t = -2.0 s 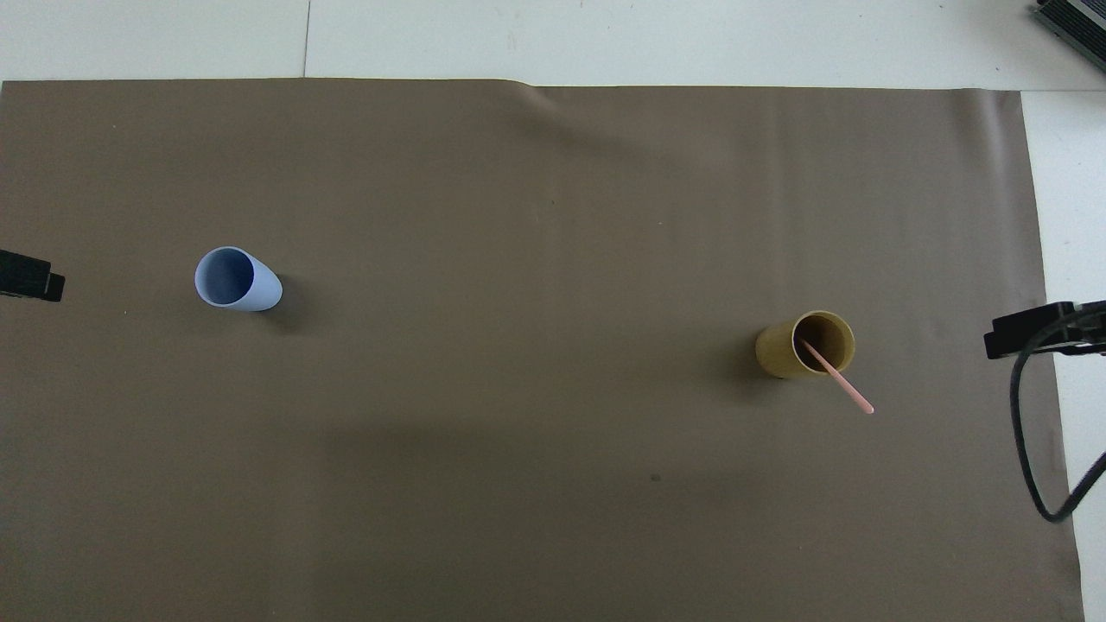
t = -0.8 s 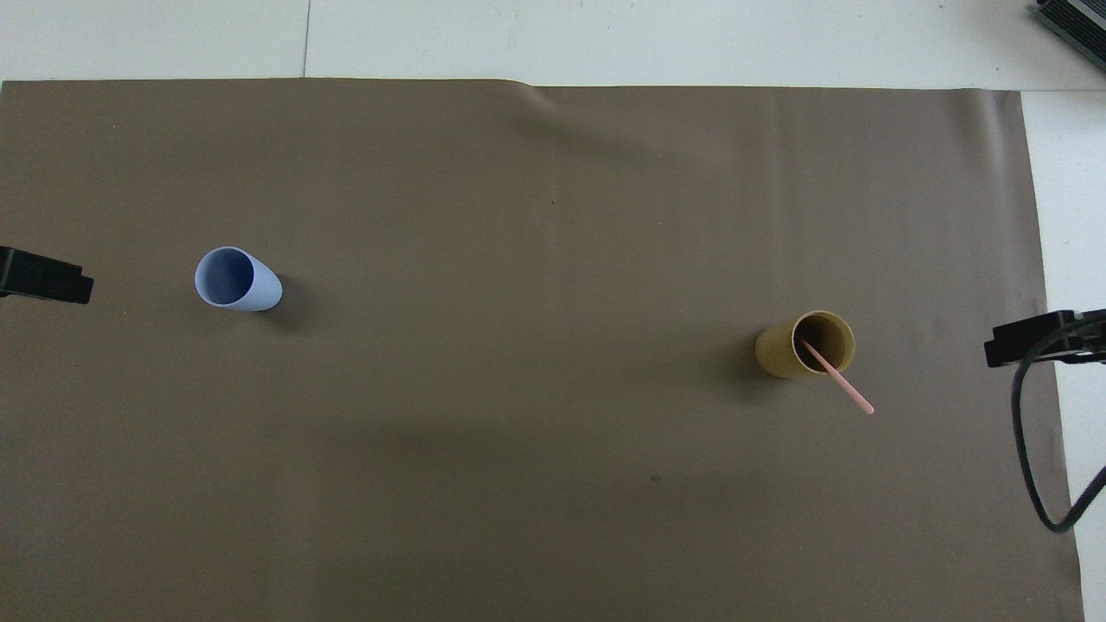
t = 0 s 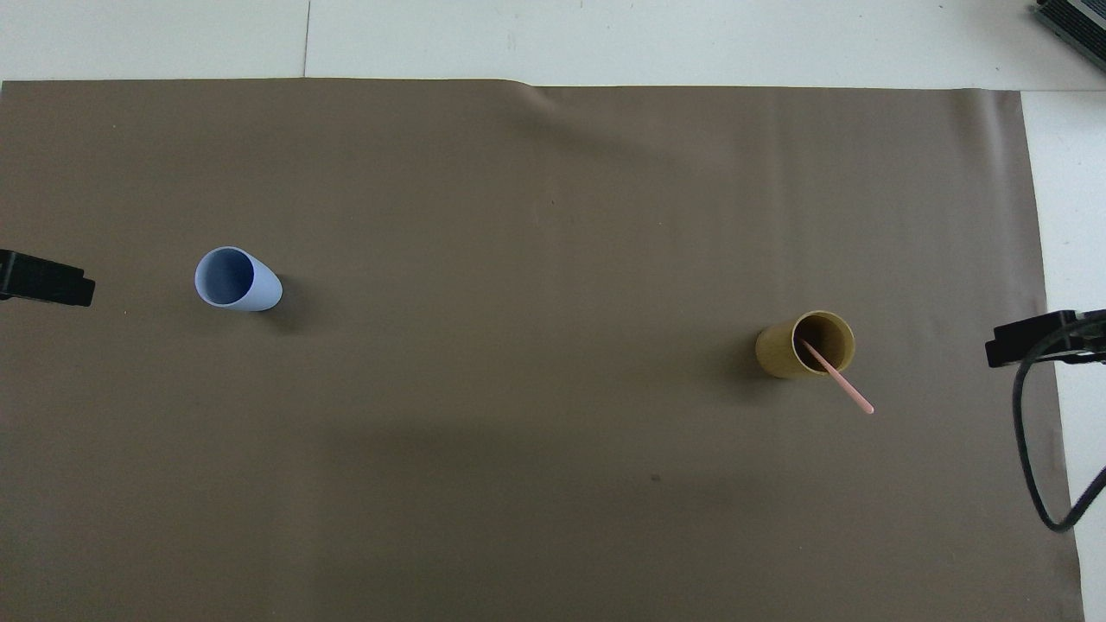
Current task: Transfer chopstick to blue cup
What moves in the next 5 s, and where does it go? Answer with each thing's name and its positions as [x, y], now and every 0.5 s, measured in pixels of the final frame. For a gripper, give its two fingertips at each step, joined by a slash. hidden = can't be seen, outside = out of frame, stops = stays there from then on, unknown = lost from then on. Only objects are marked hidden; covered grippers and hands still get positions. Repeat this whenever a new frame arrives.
blue cup: [238, 278] [238, 278] [238, 278] [238, 278] [238, 278] [239, 278] [240, 278] [288, 285] [439, 308] [544, 365] [562, 388]
robot's left gripper: [78, 289]/outside [77, 279]/outside [120, 252]/[21, 239] [193, 252]/[114, 243] [231, 278]/[163, 273] [248, 277]/[198, 277] [216, 279]/[213, 279] [271, 281]/[268, 282] [432, 315]/[429, 315] [533, 375]/[529, 375] [550, 387]/[521, 390]

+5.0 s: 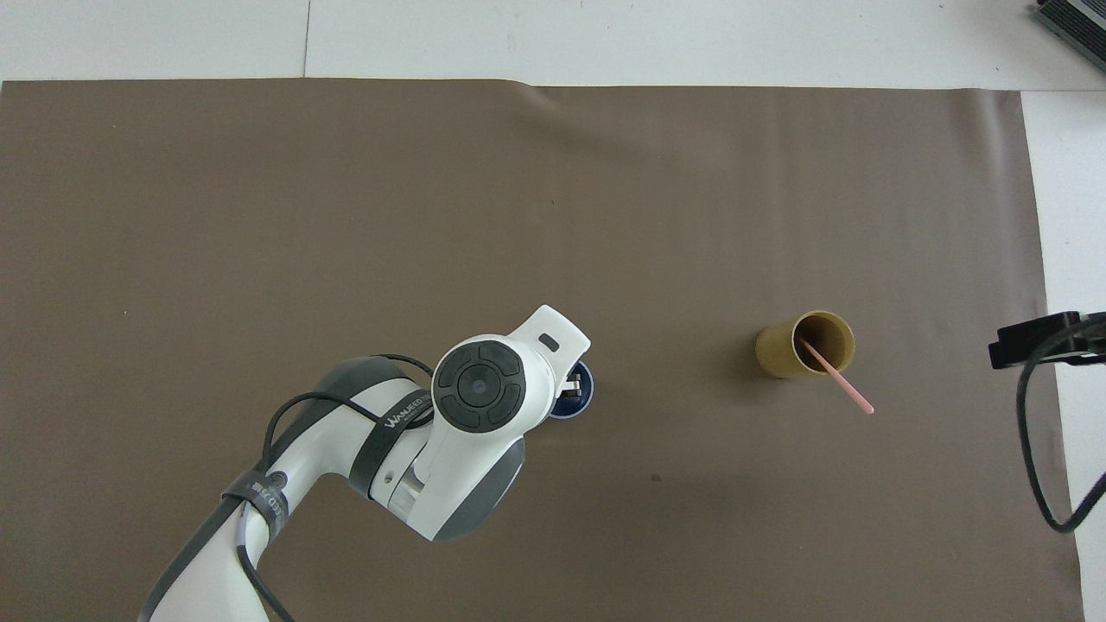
pink chopstick: [833, 371] [833, 371] [833, 371] [833, 371] [833, 371] [833, 371] [833, 371] [833, 371] [833, 371] [840, 370] [861, 375]
robot's left gripper: [549, 388]/[524, 391] [565, 370]/[498, 377] [458, 340]/[386, 342] [230, 256]/[143, 255] [54, 250]/outside [64, 279]/outside stops
robot's right gripper: outside/[1002, 357] outside/[1002, 357] outside/[1002, 357] outside/[1002, 357] outside/[1000, 354] [967, 344]/[885, 340] [914, 388]/[840, 384] [894, 409]/[826, 403] [855, 415]/[840, 414] [862, 420]/[857, 420] [892, 434]/[887, 433]

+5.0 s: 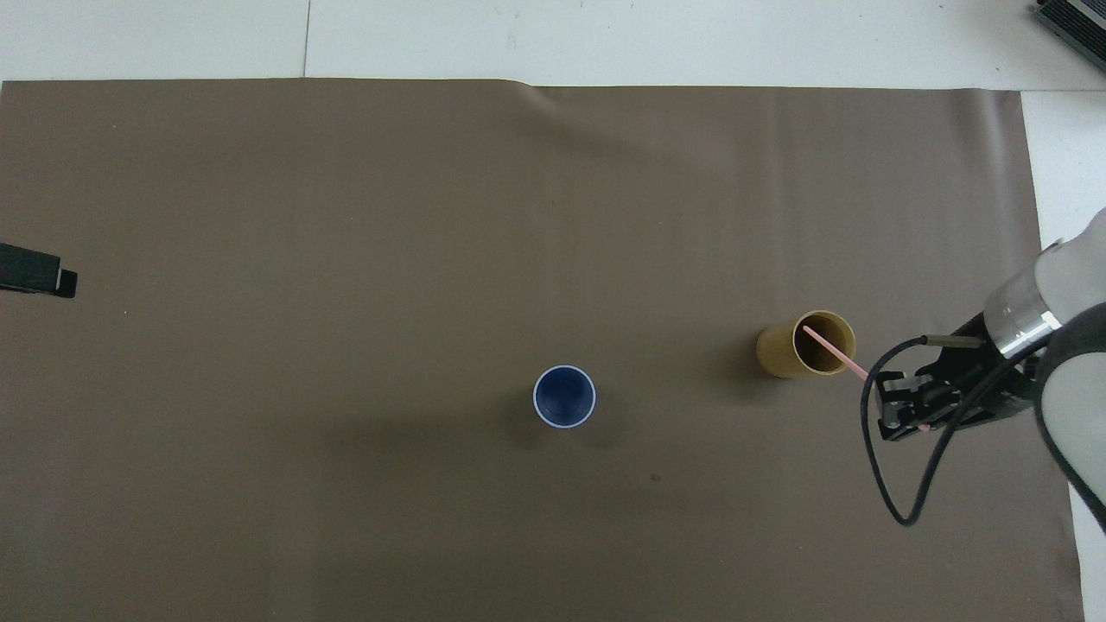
pink chopstick: [862, 375] [802, 386] [654, 409] [578, 426] [560, 427] [552, 426] stops
robot's right gripper: [892, 435]/[887, 434] [721, 443]/[716, 441] [569, 479]/[564, 476] [556, 493]/[551, 490] [549, 464]/[545, 462] [587, 452]/[546, 428] [717, 356]/[641, 332] [847, 319]/[760, 302] [984, 323]/[882, 305] [1075, 322]/[970, 315] [1080, 324]/[975, 324]

